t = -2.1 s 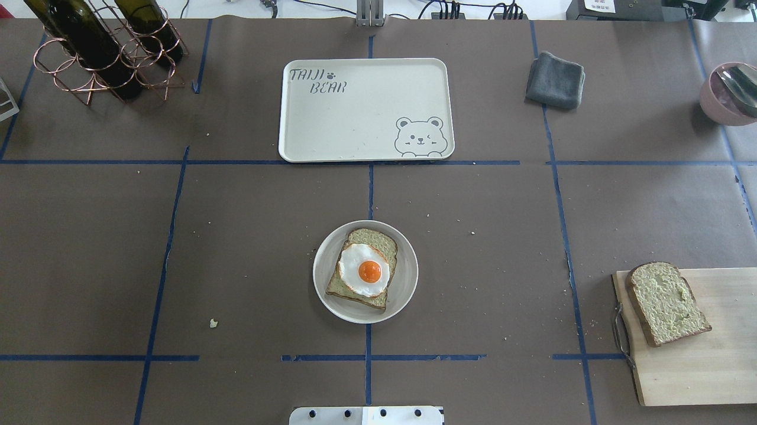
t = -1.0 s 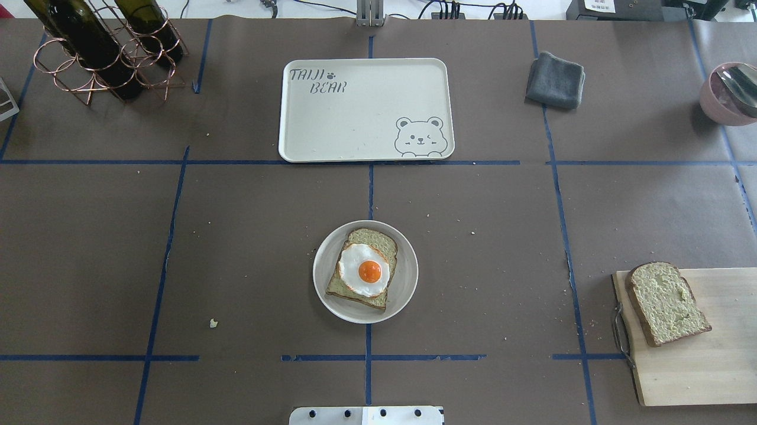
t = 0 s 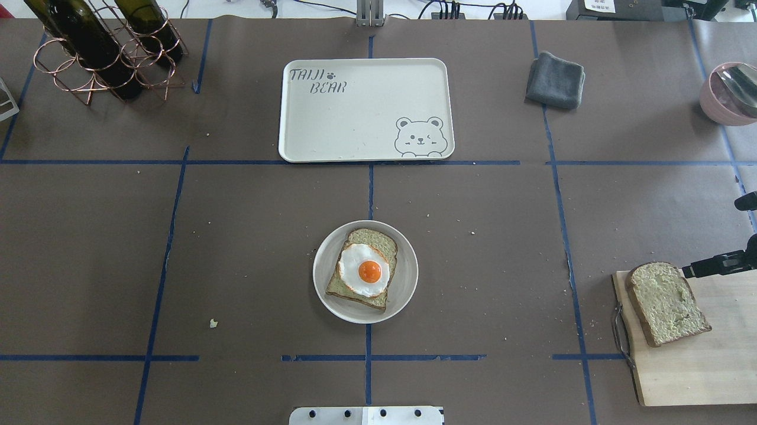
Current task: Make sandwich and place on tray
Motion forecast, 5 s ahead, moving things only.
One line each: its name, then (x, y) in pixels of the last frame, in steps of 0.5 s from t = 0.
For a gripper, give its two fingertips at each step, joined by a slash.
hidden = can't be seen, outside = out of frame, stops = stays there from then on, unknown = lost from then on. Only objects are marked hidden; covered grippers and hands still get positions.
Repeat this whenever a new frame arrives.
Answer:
plain bread slice: (667, 303) (667, 303) (667, 303) (663, 303) (655, 305) (640, 290) (574, 252) (460, 228) (387, 241) (361, 265) (360, 265)
robot's right gripper: (686, 273)/(719, 267) (678, 289)/(708, 286) (677, 293)/(700, 291) (683, 295)/(687, 295) (676, 296)/(680, 296) (675, 287)/(677, 287) (597, 236)/(599, 237) (487, 225)/(489, 226) (408, 241)/(411, 243) (388, 268)/(390, 270) (385, 272)/(388, 274)

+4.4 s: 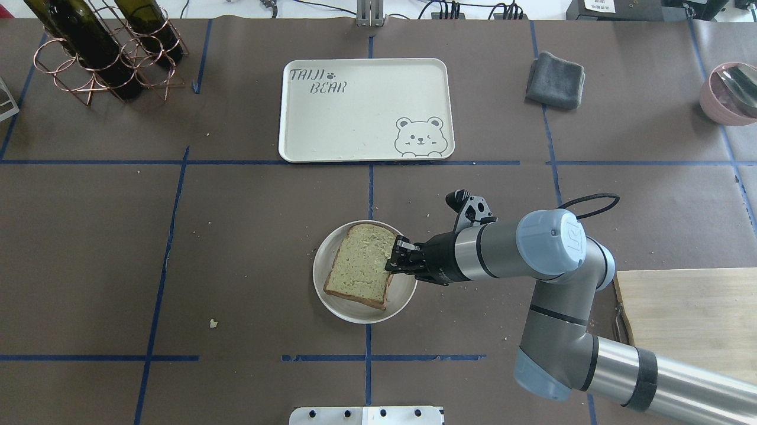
plain bread slice: (361, 264) (360, 265) (360, 265) (360, 266) (360, 266) (360, 266) (360, 266) (360, 266) (360, 266) (363, 253) (369, 235)
round white plate: (365, 272) (365, 272) (365, 272) (365, 272) (365, 272) (365, 272) (365, 272) (365, 272) (365, 272) (369, 260) (373, 243)
bread slice with fried egg: (363, 269) (363, 269) (363, 269) (363, 269) (363, 269) (363, 269) (363, 269) (363, 269) (363, 269) (367, 257) (371, 241)
robot's left gripper: outside outside outside/(33, 170) (180, 231)/(214, 228) (274, 259)/(291, 258) (295, 264)/(310, 263) (306, 264)/(321, 263) (313, 269)/(325, 269) (315, 271)/(324, 271) (318, 271)/(324, 271) (325, 267)/(327, 266)
robot's right gripper: (389, 265)/(392, 266) (385, 272)/(388, 274) (386, 249)/(409, 264) (450, 200)/(483, 223) (525, 194)/(557, 215) (541, 199)/(574, 219) stops

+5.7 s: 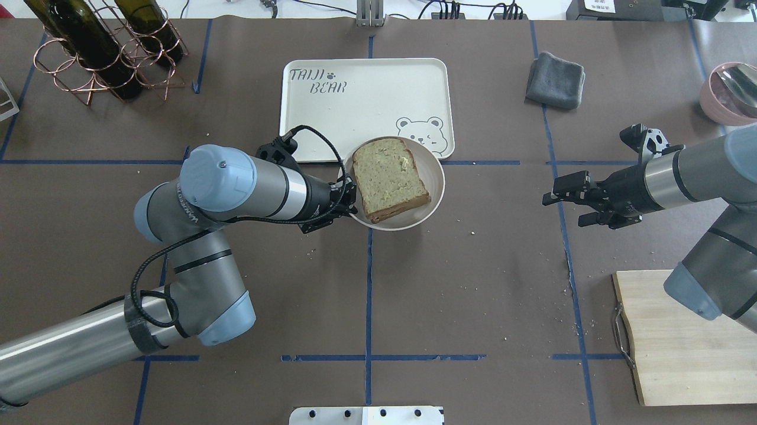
plain bread slice: (389, 178) (383, 117) (373, 103) (368, 98) stops
round white plate: (394, 183) (385, 122) (374, 108) (369, 104) stops
bread slice with fried egg: (392, 183) (384, 122) (374, 108) (369, 104) stops
robot's left gripper: (351, 213)/(352, 211) (357, 154)/(358, 152) (343, 136)/(344, 133) (341, 140)/(348, 128) (303, 142)/(312, 130) (182, 173)/(195, 168) outside outside outside outside outside
robot's right gripper: (544, 202)/(577, 221) (548, 201)/(581, 221) (550, 202)/(583, 221) (550, 202)/(583, 221) (562, 190)/(595, 211) (633, 156)/(667, 175) (749, 145)/outside outside outside outside outside

